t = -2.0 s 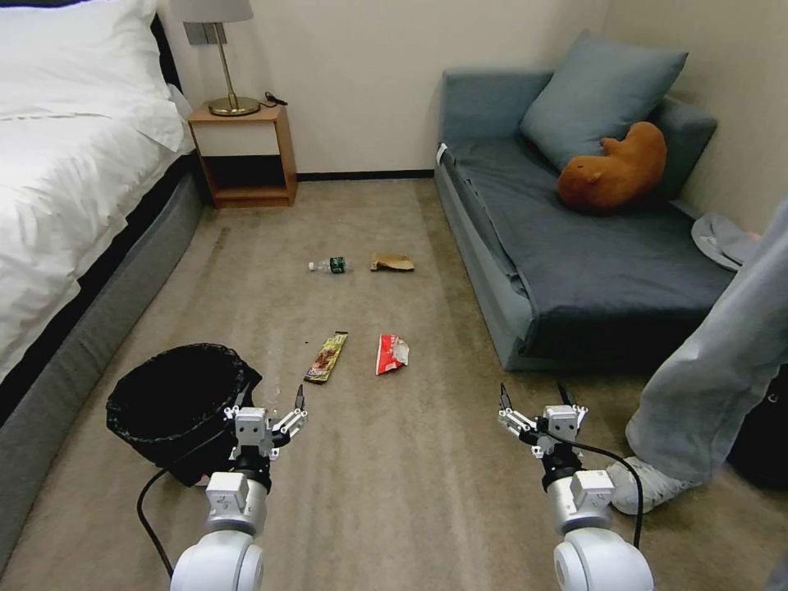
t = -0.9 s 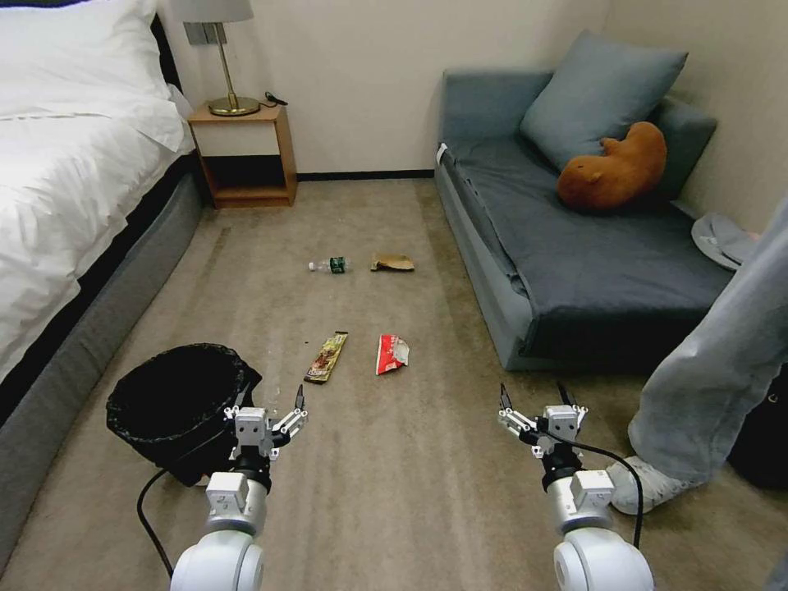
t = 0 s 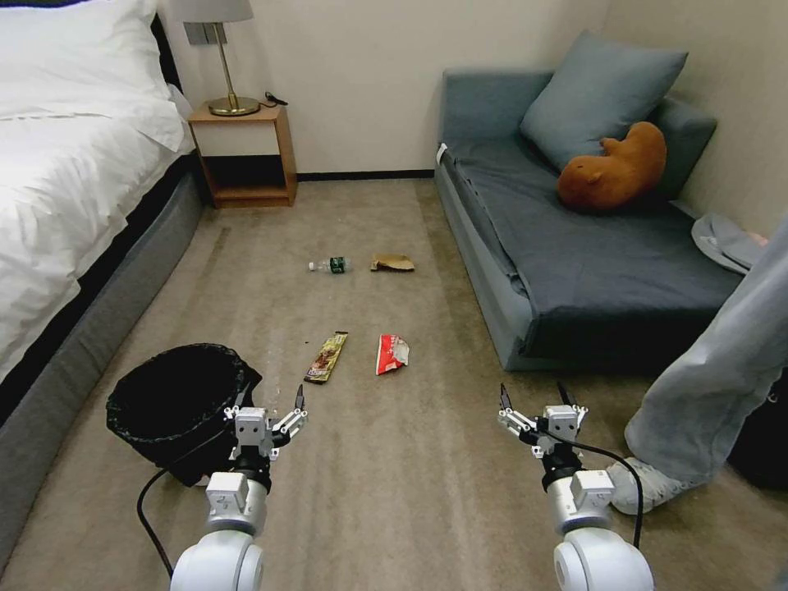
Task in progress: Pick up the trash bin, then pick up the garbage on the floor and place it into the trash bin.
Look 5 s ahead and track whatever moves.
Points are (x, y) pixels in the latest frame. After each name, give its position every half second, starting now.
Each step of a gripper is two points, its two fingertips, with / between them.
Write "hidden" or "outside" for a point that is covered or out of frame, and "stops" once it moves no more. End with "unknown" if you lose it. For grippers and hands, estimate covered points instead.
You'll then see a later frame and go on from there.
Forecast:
black-lined trash bin: (185, 412) (185, 412) (185, 412) (185, 412) (185, 412) (185, 412) (185, 412) (186, 410) (190, 396) (177, 388) (161, 369)
robot's left gripper: (249, 390)/(302, 392) (242, 378)/(293, 378) (182, 332)/(231, 330) (150, 324)/(203, 324) (64, 339)/(119, 339) (91, 372)/(142, 372) (97, 381)/(145, 379) (111, 394)/(139, 392) (127, 391)/(133, 391) (112, 367)/(116, 366) (88, 325)/(92, 325)
robot's right gripper: (560, 387)/(504, 388) (569, 394)/(512, 393) (598, 438)/(541, 424) (595, 445)/(540, 430) (588, 441)/(534, 428) (588, 441)/(534, 429) (586, 443)/(532, 430) (582, 445)/(529, 432) (580, 447)/(528, 435) (576, 447)/(523, 434) (568, 433)/(516, 422)

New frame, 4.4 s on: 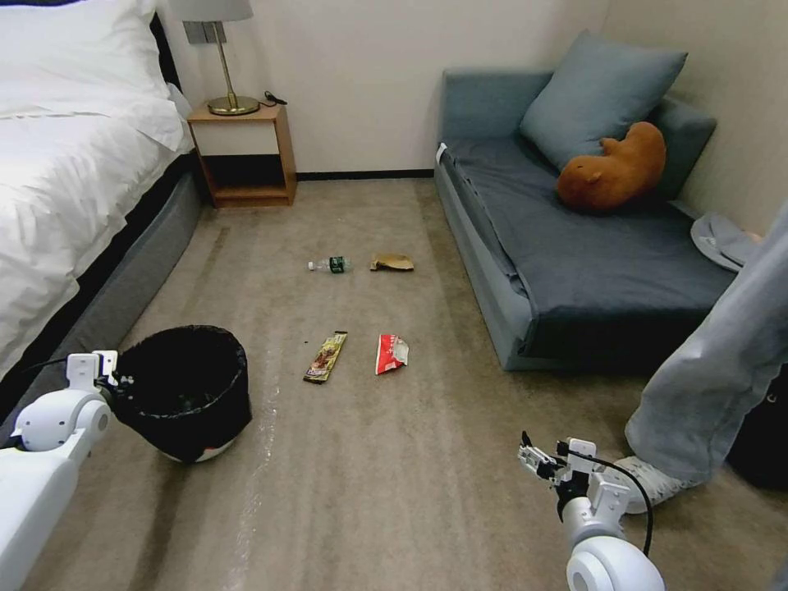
black-lined trash bin: (180, 392) (164, 373) (148, 355) (136, 340) (137, 341) (139, 342) (143, 342) (147, 343) (149, 345) (145, 347) (142, 348)
red and white wrapper: (392, 353) (392, 353) (392, 353) (392, 354) (392, 359) (393, 367) (392, 381) (392, 394) (393, 408) (393, 424) (394, 440)
yellow and brown snack wrapper: (326, 357) (326, 357) (326, 357) (326, 358) (325, 364) (324, 372) (321, 386) (319, 399) (318, 412) (315, 429) (313, 446)
robot's left gripper: (117, 377)/(123, 377) (92, 331)/(96, 332) (72, 306)/(77, 306) (69, 301)/(73, 301) (67, 304)/(71, 304) (77, 305)/(81, 305) (78, 304)/(82, 304) (87, 306)/(91, 306) (90, 307)/(94, 308) (85, 311)/(89, 312) (81, 312)/(85, 313)
robot's right gripper: (577, 448)/(524, 435) (569, 438)/(517, 426) (568, 418)/(515, 409) (568, 419)/(515, 410) (563, 424)/(512, 415) (563, 426)/(512, 417) (557, 427)/(507, 418) (545, 424)/(496, 418) (532, 420)/(484, 416) (520, 416)/(474, 414) (512, 417)/(466, 416)

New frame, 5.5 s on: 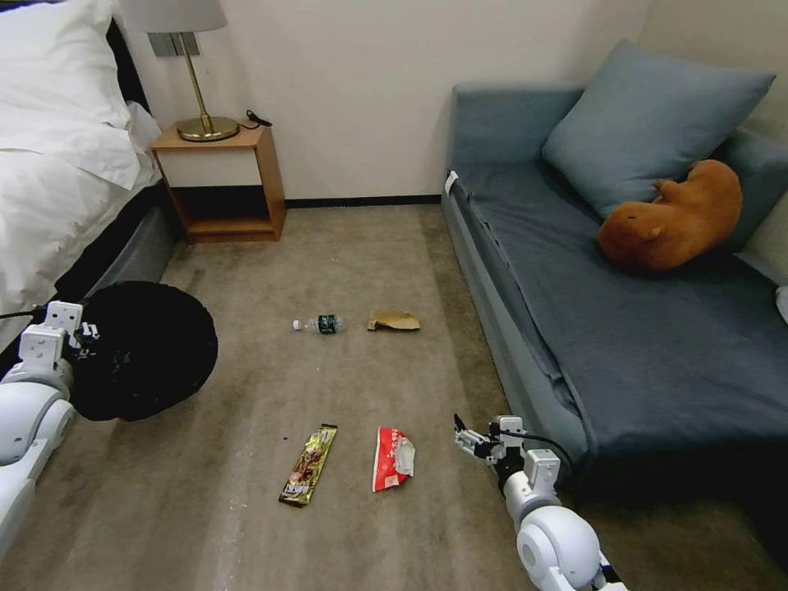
black-lined trash bin: (142, 350) (146, 360) (154, 367) (161, 383) (162, 393) (164, 401) (167, 406) (169, 412) (165, 421) (185, 420) (206, 414)
red and white wrapper: (393, 458) (394, 475) (393, 485) (393, 485) (393, 485) (393, 484) (394, 483) (396, 480) (406, 440) (364, 379) (274, 366)
yellow and brown snack wrapper: (308, 465) (305, 483) (303, 494) stops
robot's left gripper: (81, 314)/(85, 314) (87, 326)/(91, 326) (99, 332)/(103, 332) (104, 353)/(108, 354) (104, 366)/(108, 366) (100, 372)/(105, 372) (103, 376)/(107, 376) (106, 382)/(110, 382) (104, 392)/(108, 393) (133, 391)/(137, 391) (155, 384)/(159, 385)
robot's right gripper: (504, 418)/(457, 418) (487, 416)/(442, 419) (469, 411)/(426, 422) (449, 413)/(412, 432) (425, 435)/(393, 460) (416, 464)/(384, 491) (406, 464)/(387, 480) (398, 457)/(396, 458) (400, 427)/(400, 427) (376, 341)/(376, 341) (243, 332)/(243, 332)

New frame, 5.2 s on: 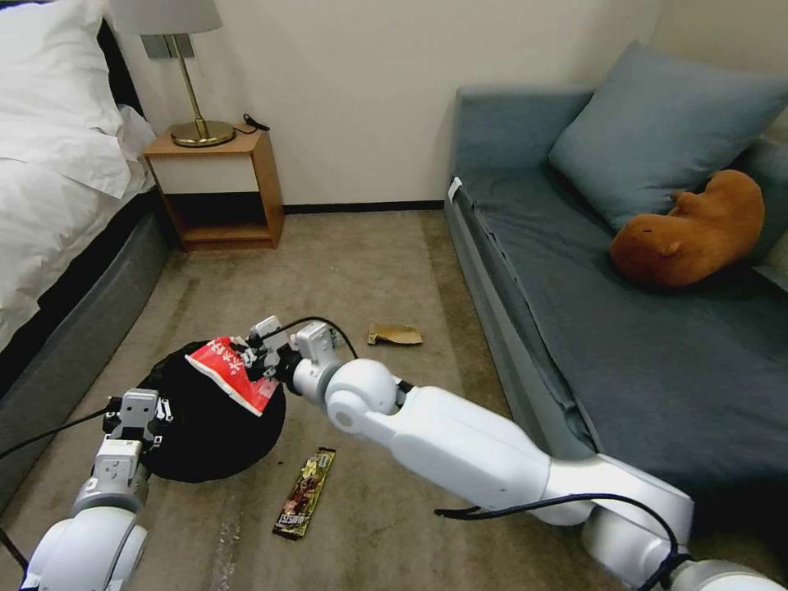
black-lined trash bin: (211, 411) (214, 408) (194, 410) (174, 412) (152, 420) (130, 429) (113, 436) (107, 440) (110, 441) (109, 443) (103, 446)
red and white wrapper: (235, 373) (223, 400) (198, 411) (172, 421) (150, 431) (129, 441) (112, 448) (104, 451) (108, 452) (108, 452) (102, 456)
robot's left gripper: (154, 382)/(158, 382) (162, 379)/(166, 379) (169, 385)/(173, 386) (124, 385)/(128, 385) (65, 395)/(70, 394) (46, 410)/(50, 410) (44, 408)/(48, 408) (33, 413)/(38, 412) (38, 415)/(43, 415) (37, 417)/(42, 416) (32, 421)/(37, 421)
robot's right gripper: (234, 346)/(233, 346) (221, 374)/(221, 374) (229, 380)/(208, 395) (303, 348)/(263, 373) (348, 399)/(314, 425) (355, 421)/(322, 447) (343, 454)/(309, 482) (341, 463)/(307, 493) (331, 474)/(307, 497) (320, 484)/(313, 490) (319, 484)/(318, 484)

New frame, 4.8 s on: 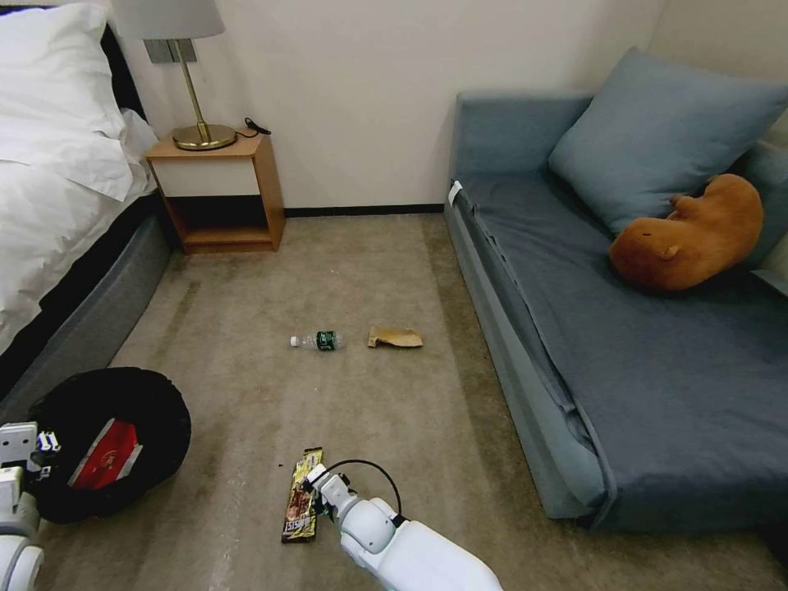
black-lined trash bin: (107, 444) (98, 448) (81, 443) (68, 450) (63, 455) (68, 457) (74, 453) (70, 452) (78, 452) (82, 452) (74, 453)
red and white wrapper: (106, 454) (96, 458) (79, 455) (63, 462) (58, 466) (63, 467) (68, 464) (65, 463) (72, 463) (76, 463) (68, 464)
robot's left gripper: (35, 419)/(40, 419) (23, 423)/(28, 422) (5, 417)/(10, 416) outside outside outside (2, 419)/(7, 419) outside (4, 423)/(9, 423) (5, 422)/(10, 422) outside
robot's right gripper: (317, 486)/(317, 486) (319, 483)/(319, 483) (314, 482)/(312, 484) (321, 473)/(302, 492) (330, 465)/(298, 499) (327, 467)/(295, 502) (306, 447)/(272, 482) (307, 453)/(277, 493) (312, 464)/(288, 507) (323, 470)/(301, 512) (316, 481)/(300, 513)

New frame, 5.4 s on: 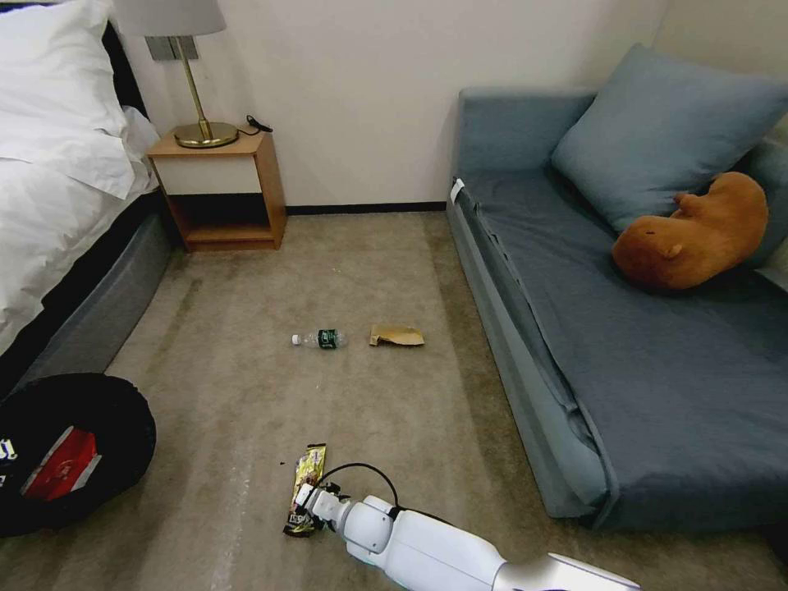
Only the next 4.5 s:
black-lined trash bin: (68, 454) (62, 453) (39, 463) (65, 458) (91, 453) (90, 454) (86, 454) stops
red and white wrapper: (62, 464) (57, 464) (32, 475) (58, 469) (84, 463) (83, 464) (79, 464) stops
yellow and brown snack wrapper: (307, 490) (311, 486) (320, 480) (323, 481) (326, 483) (326, 483) (326, 483) (329, 482) (332, 479) (334, 476)
robot's left gripper: outside outside outside outside/(2, 432) (25, 422)/(30, 423) (27, 423)/(32, 423) (16, 428)/(21, 428) (12, 423)/(17, 423) stops
robot's right gripper: (315, 491)/(308, 505) (319, 500)/(319, 500) (328, 494)/(328, 494) (326, 484)/(326, 484) (330, 482)/(330, 483) (333, 485)/(322, 503) (339, 481)/(317, 522) (337, 487)/(318, 522) (330, 498)/(324, 510) (328, 503)/(328, 503)

